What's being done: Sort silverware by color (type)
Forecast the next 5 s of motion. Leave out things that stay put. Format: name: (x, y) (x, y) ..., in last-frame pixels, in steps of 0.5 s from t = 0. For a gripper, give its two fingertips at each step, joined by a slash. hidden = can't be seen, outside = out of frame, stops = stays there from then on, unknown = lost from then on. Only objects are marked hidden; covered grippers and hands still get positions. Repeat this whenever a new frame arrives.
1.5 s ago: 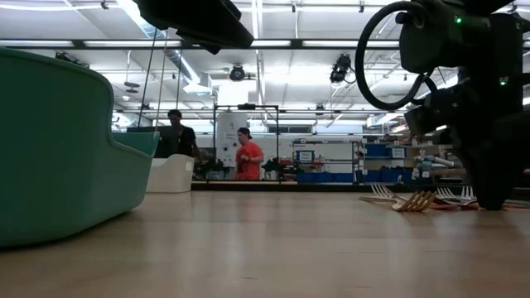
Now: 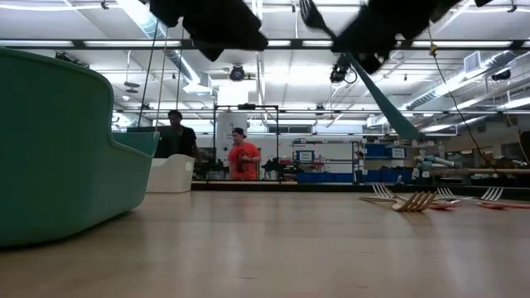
teal-handled fork: (361, 71) hidden hidden hidden hidden hidden hidden hidden hidden (103, 2) (91, 26)
robot's left gripper: (263, 44)/(256, 27) (296, 2)/outside outside outside outside outside outside outside outside outside (81, 56)/(80, 56)
robot's right gripper: (334, 46)/(333, 49) outside outside outside outside outside outside outside outside outside outside

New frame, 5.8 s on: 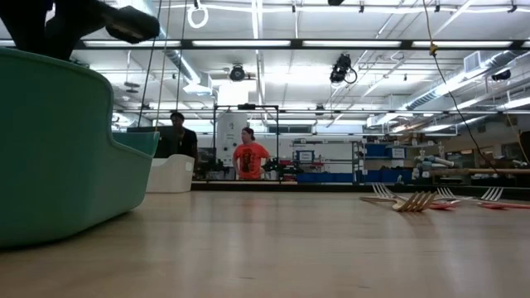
robot's left gripper: (42, 90)/(41, 90) (35, 118)/(33, 118) (41, 146)/(33, 146) (106, 113)/(76, 116) (174, 77)/(152, 77) (211, 59)/(194, 58) (224, 87)/(209, 90) (229, 109)/(216, 114) (228, 127)/(215, 134) (246, 122)/(234, 125) (240, 106)/(232, 107)
robot's right gripper: outside outside outside outside (328, 45)/(319, 56) (375, 123)/(366, 126) (419, 155)/(409, 155) (449, 169)/(446, 167) (478, 187)/(466, 184) (478, 187)/(470, 185) (456, 186)/(450, 185)

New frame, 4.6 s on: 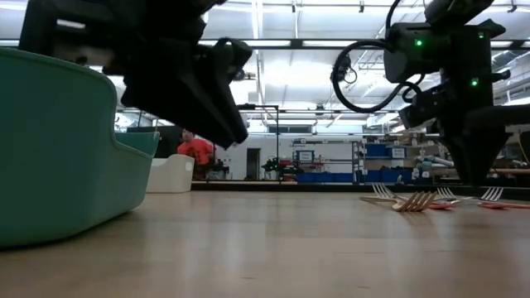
red-handled fork: (454, 201) (454, 201) (454, 201) (454, 201) (454, 192) (454, 176) (429, 163) (381, 136) (353, 65) (351, 2) (354, 4)
red-handled fork: (441, 201) (441, 201) (441, 201) (441, 201) (430, 194) (411, 183) (410, 187) (410, 195) stops
red-handled fork: (470, 200) (470, 200) (470, 200) (470, 200) (473, 200) (478, 200) stops
red-handled fork: (465, 199) (465, 199) (465, 199) (466, 199) (473, 199) (483, 199) stops
robot's left gripper: (240, 135)/(229, 139) (241, 104)/(234, 105) (239, 104)/(232, 103) (240, 103)/(233, 102) (247, 85)/(241, 83) (245, 88)/(239, 86) (245, 88)/(239, 86) (245, 86)/(239, 82) (284, 43)/(280, 36) (316, 15)/(316, 6) outside
robot's right gripper: (478, 187)/(469, 185) (451, 185)/(444, 183) (452, 197)/(446, 194) (454, 204)/(453, 204) (462, 201)/(462, 201) (439, 175)/(439, 175) (411, 165)/(410, 165) (360, 129)/(360, 130) (318, 9)/(317, 10) outside outside

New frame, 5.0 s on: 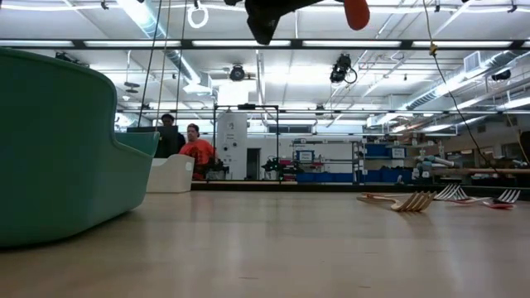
red-handled fork: (354, 4) hidden hidden (341, 0) (308, 12) (249, 31) (206, 67) (174, 100) (160, 109) (151, 120) (149, 127)
robot's left gripper: outside outside outside outside outside (269, 2)/(269, 1) (197, 85)/(197, 85) (166, 110)/(165, 111) (154, 114)/(154, 115) (154, 122)/(153, 123) (144, 134)/(144, 134)
robot's right gripper: outside outside outside outside outside outside (317, 28)/(314, 36) (317, 30)/(314, 38) (317, 24)/(313, 34) (321, 18)/(318, 28) (317, 37)/(314, 45)

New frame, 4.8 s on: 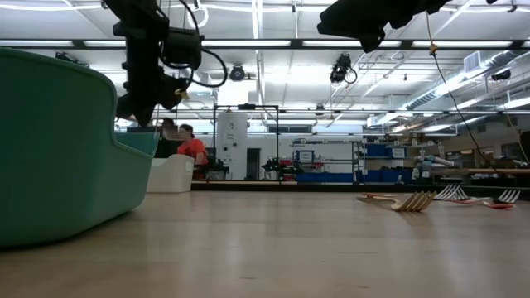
red-handled fork: (410, 195) (410, 195) (410, 195) (410, 195) (410, 195) (410, 195) (410, 195) (411, 195) (417, 195) (391, 176) (349, 139)
robot's left gripper: (145, 125)/(144, 125) (143, 145)/(143, 145) (145, 153)/(145, 154) (155, 148)/(151, 151) (173, 133)/(171, 136) (202, 125)/(201, 127) (210, 117)/(209, 119) (210, 107)/(209, 108) (210, 106)/(208, 107) (206, 109)/(204, 110) (232, 104)/(234, 104)
robot's right gripper: (321, 19)/(318, 29) (308, 85)/(305, 88) (292, 131)/(290, 129) (286, 133)/(283, 133) (304, 157)/(301, 156) (362, 171)/(358, 168) (404, 173)/(393, 170) (415, 191)/(404, 188) (420, 204)/(416, 203) (407, 186)/(407, 186) (325, 142)/(326, 142)

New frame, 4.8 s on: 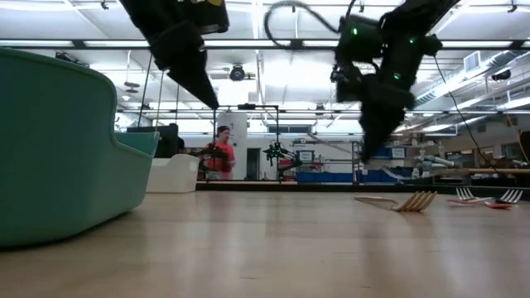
red-handled fork: (363, 157) (329, 111) (295, 65) (284, 59) (282, 60) (279, 61) (263, 64) (233, 76) (206, 89) (182, 102) (191, 87)
robot's left gripper: (216, 107)/(216, 107) (253, 84)/(256, 83) (270, 47)/(282, 40) (279, 42)/(290, 37) (282, 40)/(288, 37) (286, 37)/(286, 37) (272, 46)/(272, 46) (248, 69)/(248, 69) (211, 78)/(211, 78) (194, 94)/(194, 94) (188, 92)/(188, 92)
robot's right gripper: (364, 163)/(363, 163) (292, 102)/(292, 102) (287, 64)/(287, 64) (279, 61)/(280, 61) (278, 60)/(279, 60) (276, 58)/(278, 59) (286, 60)/(291, 63) (299, 78)/(302, 80) (305, 83)/(307, 85) stops

